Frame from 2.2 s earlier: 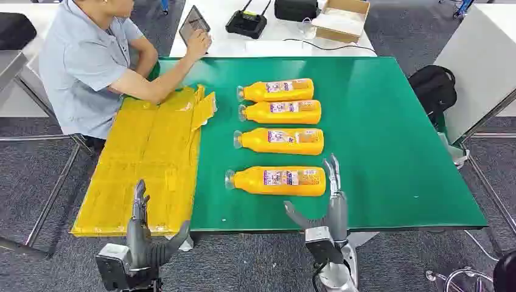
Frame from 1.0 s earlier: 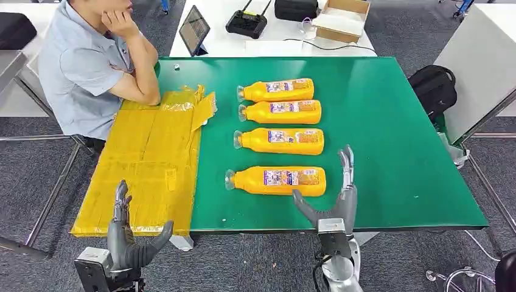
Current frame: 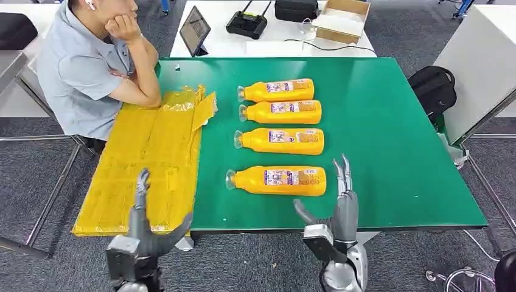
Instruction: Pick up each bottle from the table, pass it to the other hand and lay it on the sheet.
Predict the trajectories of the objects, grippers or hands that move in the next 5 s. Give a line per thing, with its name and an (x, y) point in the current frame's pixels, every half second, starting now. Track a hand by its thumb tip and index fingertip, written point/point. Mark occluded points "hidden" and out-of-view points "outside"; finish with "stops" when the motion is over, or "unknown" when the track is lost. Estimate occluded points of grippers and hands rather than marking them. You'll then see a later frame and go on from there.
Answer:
orange detergent bottle: (277, 181) (277, 180) (277, 178) (277, 177) (279, 170) (278, 170) (275, 164) (272, 158) (240, 172) (202, 197) (186, 195)
left robot hand: (191, 214)/(146, 169) (211, 212)/(170, 162) (220, 207)/(182, 155) (221, 207)/(183, 156) (220, 204)/(184, 152) (216, 203)/(179, 153) (222, 209)/(188, 159) (227, 216)/(197, 165) (232, 222)/(200, 170) (230, 223)/(202, 166) (223, 212)/(203, 164)
right robot hand: (295, 201)/(343, 155) (293, 197)/(309, 152) (289, 200)/(287, 155) (282, 194)/(286, 152) (287, 185)/(290, 155) (290, 182)/(290, 156) (279, 182)/(291, 154) (268, 181)/(292, 153) (245, 196)/(253, 159) (224, 217)/(215, 173) (217, 223)/(200, 176)
human hand (person's right) on the left: (112, 23)/(120, 16) (112, 22)/(120, 15) (111, 22)/(120, 15) (111, 22)/(120, 15) (124, 21)/(134, 12) (123, 20)/(133, 11) (114, 22)/(123, 13) (105, 23)/(113, 16) (104, 22)/(113, 15) (105, 20)/(113, 13) (164, 31)/(169, 22)

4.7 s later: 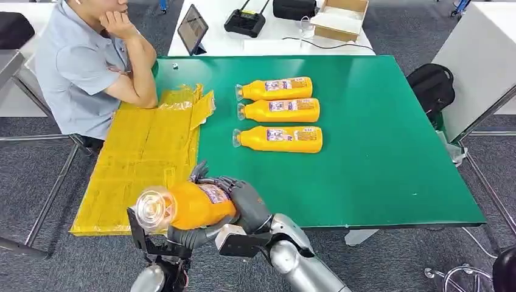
orange detergent bottle: (191, 206) (179, 189) (157, 175) (146, 165) (160, 157) (156, 165) (152, 173) (153, 173) (145, 167) (147, 115) (152, 97)
orange detergent bottle: (278, 139) (278, 139) (278, 139) (283, 150) (284, 176) stops
left robot hand: (228, 222)/(204, 162) (217, 207)/(199, 164) (192, 198)/(179, 163) (173, 176)/(135, 166) (165, 177)/(148, 148) (151, 185)/(153, 148) (152, 190)/(163, 150) (173, 182)/(174, 136) (159, 177)/(125, 118) (144, 190)/(90, 133) (159, 188)/(106, 130)
right robot hand: (219, 223)/(206, 179) (215, 229)/(197, 176) (207, 256)/(188, 182) (200, 263)/(187, 195) (203, 262)/(188, 195) (206, 258)/(191, 192) (209, 258)/(196, 192) (214, 264)/(200, 198) (234, 245)/(234, 186) (288, 210)/(287, 163) (293, 199)/(293, 156)
human hand (person's right) on the left: (105, 19)/(113, 12) (192, 49)/(196, 40) (230, 116)/(239, 113) (246, 144)/(256, 150) (246, 167)/(255, 172) (182, 126)/(190, 130) (134, 97)/(143, 101) (114, 127)/(127, 132) (102, 149)/(118, 153) (112, 105)/(130, 104) (139, 86)/(150, 89)
human hand (person's left) on the right: (119, 69)/(108, 68) (120, 78)/(110, 74) (119, 86)/(112, 95) (121, 91)/(114, 104) (123, 94)/(116, 105) (117, 90)/(109, 98) (111, 85)/(102, 93) (107, 84)/(99, 92) (108, 79)/(100, 87) (133, 86)/(144, 91) (148, 82)/(162, 87)

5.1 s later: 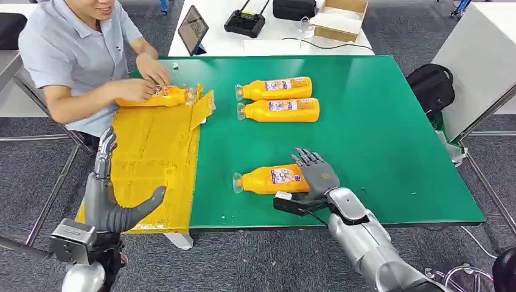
orange detergent bottle: (285, 179) (283, 176) (284, 174) (274, 167) (263, 163) (250, 171) (216, 189) (194, 202) (190, 203) (191, 197) (168, 177)
orange detergent bottle: (279, 111) (279, 112) (279, 112) (277, 112) (279, 111) (279, 111) (279, 111) (281, 127) (287, 169) (286, 177) (286, 181)
left robot hand: (164, 187)/(112, 128) (170, 185)/(123, 128) (179, 191)/(138, 133) (180, 200)/(140, 152) (187, 212)/(148, 171) (207, 228)/(178, 178) (213, 227)/(185, 174) (216, 225)/(191, 175) (215, 223)/(196, 184) (215, 218)/(200, 184) (189, 198)/(165, 172)
right robot hand: (292, 198)/(292, 156) (292, 190)/(292, 158) (294, 188)/(295, 159) (283, 191)/(288, 158) (266, 193)/(282, 159) (258, 200)/(269, 166) (237, 214)/(234, 178) (222, 224)/(209, 186) (215, 225)/(202, 188) (211, 229)/(208, 188) (203, 241)/(196, 193)
human hand (person's right) on the left: (145, 84)/(155, 88) (178, 109)/(186, 113) (185, 115)/(193, 118) (184, 114)/(192, 118) (186, 106)/(193, 109) (199, 93)/(207, 96) (229, 99)/(237, 101) (247, 118)/(256, 119) (249, 156)/(259, 156) (200, 119)/(209, 122) (148, 122)/(152, 129)
human hand (person's left) on the right: (150, 81)/(164, 85) (132, 19)/(124, 31) (126, 5)/(110, 15) (123, 5)/(104, 12) (125, 5)/(111, 11) (125, 10)/(124, 14) (128, 8)/(133, 6) (135, 8)/(143, 2) (146, 10)/(153, 4) (140, 10)/(148, 4) (133, 10)/(140, 3)

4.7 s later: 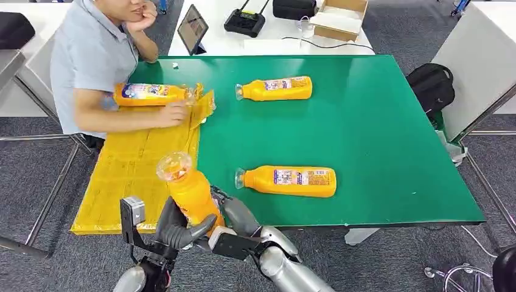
orange detergent bottle: (192, 194) (152, 166) (143, 162) (155, 173) (160, 173) (159, 173) (153, 150) (150, 133) (150, 123) (149, 113) (149, 111)
left robot hand: (214, 216)/(202, 185) (172, 185)/(140, 163) (156, 179)/(131, 156) (158, 188)/(158, 158) (174, 190)/(178, 148) (149, 151)/(120, 118) (101, 159)/(36, 134) (92, 172)/(19, 149) (111, 179)/(49, 155) (129, 185)/(79, 162) (132, 190)/(85, 166)
right robot hand: (210, 231)/(210, 188) (199, 249)/(187, 197) (192, 257)/(172, 202) (188, 259)/(164, 204) (188, 260)/(163, 206) (199, 259)/(170, 206) (236, 219)/(228, 168) (259, 201)/(261, 152) (267, 204)/(271, 156) (276, 208)/(281, 160) (300, 207)/(298, 164)
human hand (person's right) on the left: (181, 104)/(189, 108) (126, 134)/(127, 143) (106, 146)/(102, 157) (107, 146)/(103, 157) (107, 146)/(103, 157) (103, 144)/(100, 155) (126, 131)/(130, 143) (134, 128)/(140, 139) (127, 133)/(130, 144) (120, 139)/(120, 148) (119, 140)/(118, 149)
human hand (person's left) on the right: (138, 10)/(146, 4) (130, 9)/(137, 2) (128, 9)/(134, 1) (130, 10)/(137, 2) (131, 10)/(137, 2) (127, 8)/(134, 1) (127, 7)/(134, 1) (128, 7)/(135, 1) (130, 7)/(137, 1) stops

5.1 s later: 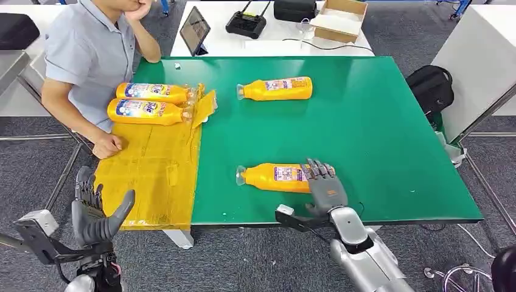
orange detergent bottle: (286, 178) (286, 178) (285, 177) (285, 176) (285, 175) (278, 175) (270, 174) (250, 177) (213, 198) (194, 211) (195, 211)
orange detergent bottle: (275, 88) (275, 88) (273, 90) (273, 90) (273, 90) (275, 99) (277, 108) (284, 138) (284, 166) (283, 172) (283, 173)
left robot hand: (131, 191)/(85, 167) (134, 192)/(87, 167) (135, 183)/(85, 158) (140, 177)/(91, 152) (145, 171)/(98, 145) (161, 187)/(118, 154) (177, 203)/(138, 163) (201, 222)/(169, 178) (208, 224)/(175, 180) (215, 226)/(184, 176) (218, 224)/(189, 177)
right robot hand: (306, 207)/(302, 165) (317, 204)/(311, 164) (307, 198)/(305, 159) (298, 195)/(295, 160) (289, 193)/(286, 161) (285, 194)/(285, 162) (282, 195)/(284, 163) (265, 199)/(265, 164) (234, 221)/(227, 181) (229, 235)/(211, 193) (228, 237)/(211, 195)
human hand (person's right) on the left: (119, 140)/(119, 149) (120, 140)/(119, 149) (118, 141)/(117, 151) (121, 132)/(120, 142) (123, 123)/(123, 132) (175, 119)/(180, 124) (226, 116)/(237, 115) (250, 135)/(264, 136) (246, 157)/(261, 161) (240, 124)/(254, 128) (204, 124)/(212, 130)
human hand (person's left) on the right: (134, 8)/(141, 1) (132, 8)/(140, 1) (129, 10)/(136, 2) (129, 10)/(137, 2) (130, 10)/(137, 2) (133, 9)/(140, 2) (136, 9)/(143, 2) (143, 8)/(151, 1) (149, 9)/(157, 1) (146, 8)/(154, 1) (141, 8)/(150, 1)

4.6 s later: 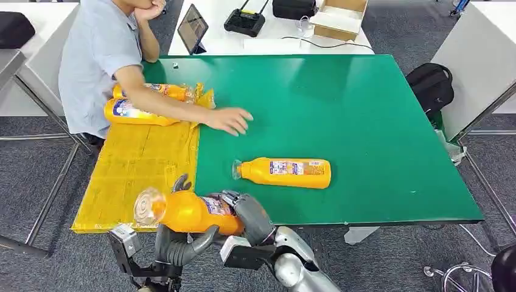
orange detergent bottle: (192, 213) (196, 210) (199, 208) (203, 205) (167, 200) (135, 179) (156, 177) (161, 171) (169, 177) stops
left robot hand: (216, 227)/(186, 175) (218, 223)/(190, 177) (220, 220)/(194, 180) (223, 217)/(198, 182) (186, 198)/(141, 186) (159, 179)/(109, 173) (173, 189)/(173, 153) (173, 186)/(181, 151) (187, 169)/(171, 130) (154, 148)/(104, 110) (107, 170)/(28, 131)
right robot hand: (230, 237)/(209, 195) (228, 237)/(212, 195) (225, 237)/(215, 194) (223, 237)/(218, 194) (196, 270)/(182, 198) (200, 277)/(178, 211) (196, 280)/(169, 212) (199, 273)/(170, 205) (201, 269)/(176, 203) (213, 257)/(198, 193) (254, 216)/(259, 161)
human hand (person's right) on the left: (239, 115)/(252, 119) (195, 127)/(202, 133) (150, 139)/(152, 148) (105, 152)/(102, 162) (103, 152)/(101, 163) (104, 150)/(101, 161) (104, 151)/(102, 162) (106, 151)/(104, 161) (105, 150)/(103, 161) (105, 150)/(103, 161) (116, 152)/(118, 164)
human hand (person's left) on the right: (145, 8)/(153, 1) (141, 8)/(149, 1) (136, 7)/(144, 1) (131, 6)/(139, 1) (123, 9)/(131, 1) (127, 9)/(134, 1) (123, 10)/(131, 2) (124, 11)/(131, 3) (124, 11)/(131, 3) stops

